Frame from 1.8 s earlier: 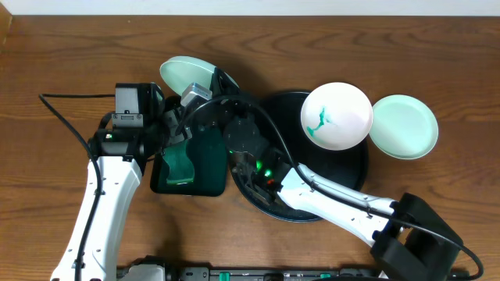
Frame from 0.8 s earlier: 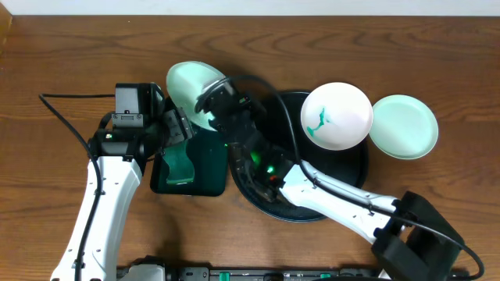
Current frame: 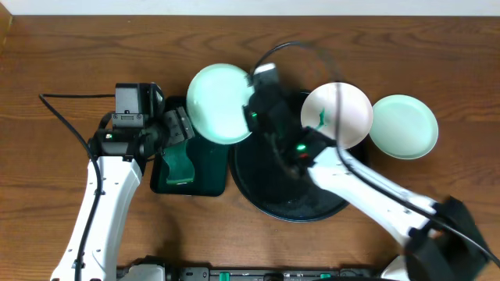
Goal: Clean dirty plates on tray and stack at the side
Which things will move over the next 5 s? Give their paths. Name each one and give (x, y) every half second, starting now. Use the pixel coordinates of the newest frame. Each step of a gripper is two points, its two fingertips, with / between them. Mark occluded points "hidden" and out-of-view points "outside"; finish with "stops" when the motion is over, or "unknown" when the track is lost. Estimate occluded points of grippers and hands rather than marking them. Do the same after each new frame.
mint green plate: (223, 104) (286, 81) (354, 84) (384, 89) (414, 95) (424, 104) (425, 112) (431, 116) (430, 121) (429, 126) (426, 130)
robot's right gripper: (259, 89)/(259, 89) (329, 77)/(329, 77) (397, 87)/(397, 87) (453, 103)/(453, 103) (465, 111)/(465, 111) (458, 122)/(458, 122) (463, 126)/(463, 126) (472, 131)/(472, 131) (473, 133)/(473, 133) (460, 154)/(460, 154) (455, 154)/(455, 154)

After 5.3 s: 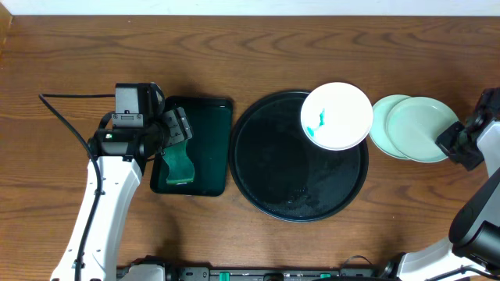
mint green plate: (423, 130) (413, 127) (412, 126) (411, 126) (411, 126) (411, 126) (410, 126) (408, 126) stops
robot's right gripper: (451, 154)/(451, 154) (436, 146)/(441, 152) (421, 139)/(437, 156) (412, 138)/(434, 157) (427, 126)/(451, 142) (460, 132)/(460, 132) (453, 138)/(453, 138) (435, 129)/(444, 135) (393, 113)/(412, 119) (379, 107)/(400, 111) (366, 105)/(388, 105)

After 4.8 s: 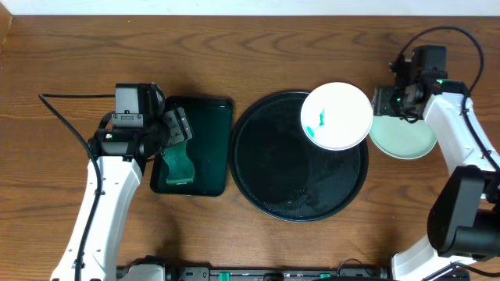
white plate with green stain: (337, 116) (337, 116) (337, 116) (337, 116) (335, 118) (322, 130) (309, 144) (307, 145) stops
robot's right gripper: (372, 104)/(394, 106) (365, 102)/(389, 102) (365, 103)/(387, 103) (369, 110)/(387, 110) (369, 118)/(377, 118) (347, 129)/(347, 129) (341, 144)/(341, 144) (339, 146)/(339, 146) (334, 144)/(345, 146) (330, 138)/(347, 139) (330, 137)/(338, 136)

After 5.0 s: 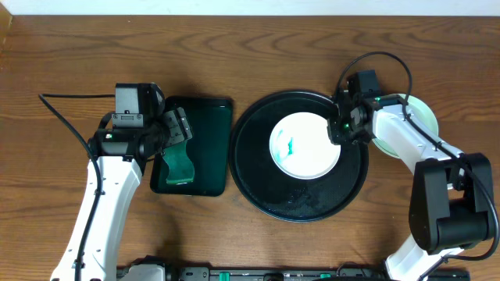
robot's left gripper: (158, 132)/(187, 122) (158, 132)/(187, 122) (158, 132)/(187, 122) (158, 132)/(187, 122) (158, 132)/(187, 122) (158, 132)/(187, 122) (159, 137)/(188, 127) (165, 157)/(181, 151) (169, 162)/(183, 157) stops

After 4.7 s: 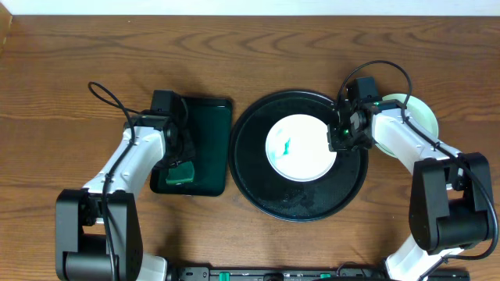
green sponge: (178, 161) (178, 161) (178, 161) (178, 161) (177, 161) (180, 157) (181, 149) (185, 148) (188, 147) (192, 146) (192, 149)
robot's left gripper: (171, 159)/(186, 154) (170, 163)/(185, 158) (170, 163)/(185, 158) (171, 163)/(184, 159) (176, 165)/(177, 164) (180, 152)/(182, 152) (179, 146)/(181, 145) (190, 144)/(192, 144) stops

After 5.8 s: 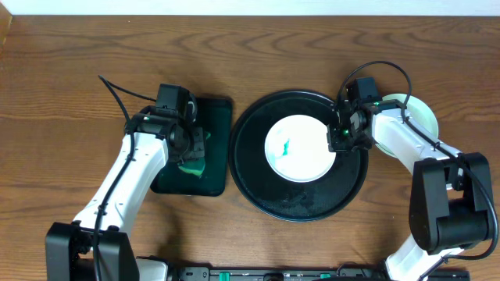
white plate with green stain: (300, 148) (295, 150) (290, 151) (284, 151) stops
green sponge: (194, 153) (187, 144) (185, 135) (208, 127) (249, 133) (262, 142) (265, 144) (267, 146) stops
robot's left gripper: (193, 150)/(194, 150) (182, 129)/(184, 128) (181, 133)/(183, 133) (209, 118)/(211, 118) (250, 125)/(251, 125) (260, 135)/(262, 135) (267, 138)/(269, 138) stops
robot's right gripper: (332, 146)/(332, 146) (330, 147)/(330, 147) (324, 149)/(324, 149) (316, 149)/(316, 149) stops

